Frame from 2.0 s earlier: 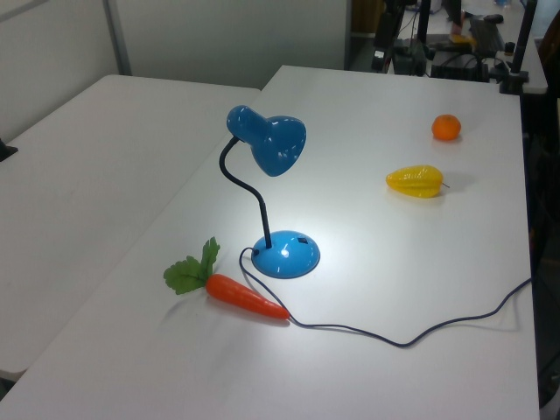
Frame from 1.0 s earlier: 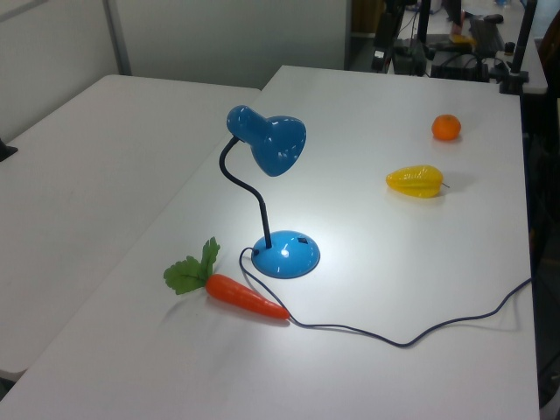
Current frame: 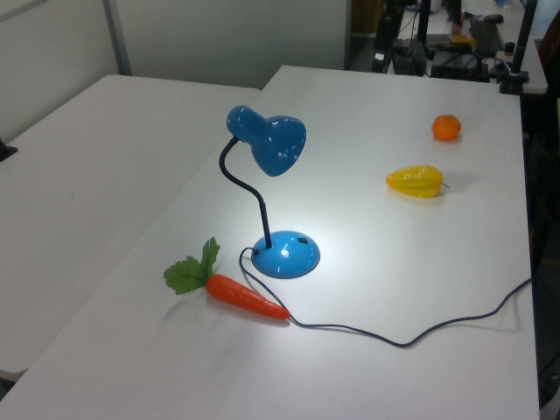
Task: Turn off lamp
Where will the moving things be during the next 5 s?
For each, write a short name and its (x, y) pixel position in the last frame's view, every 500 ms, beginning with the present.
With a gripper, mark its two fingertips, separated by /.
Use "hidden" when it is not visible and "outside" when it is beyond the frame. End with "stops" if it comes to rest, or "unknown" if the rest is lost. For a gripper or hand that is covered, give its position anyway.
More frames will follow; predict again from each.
gripper: (383, 61)/(377, 71) (380, 68)/(378, 72) (379, 71)/(378, 71) (378, 75)/(378, 75) (382, 98)/(382, 98) (382, 137)/(382, 137) (373, 164)/(373, 165) (356, 190)/(356, 190) (338, 205)/(338, 205) (324, 217)/(324, 217) (315, 225)/(315, 226)

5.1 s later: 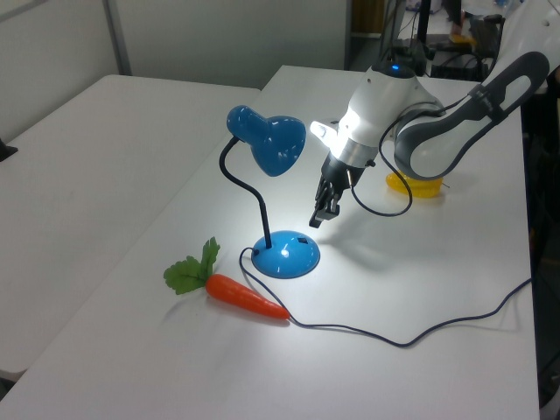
gripper: (314, 226)/(314, 226) (308, 237)/(308, 237) (303, 238)/(303, 238) (301, 239)/(301, 239) (302, 239)/(302, 239) (304, 240)/(304, 241) (306, 241)/(306, 241) (324, 246)/(324, 246) (348, 222)/(348, 223) (383, 173)/(384, 185) (408, 98)/(405, 117)

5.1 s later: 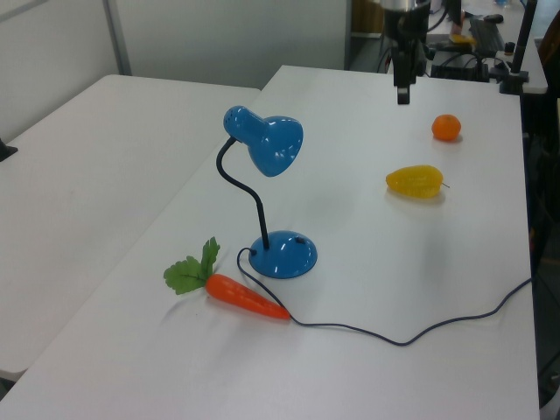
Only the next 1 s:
gripper: (410, 84)/(404, 103) (408, 55)/(395, 69) (390, 44)/(386, 56)

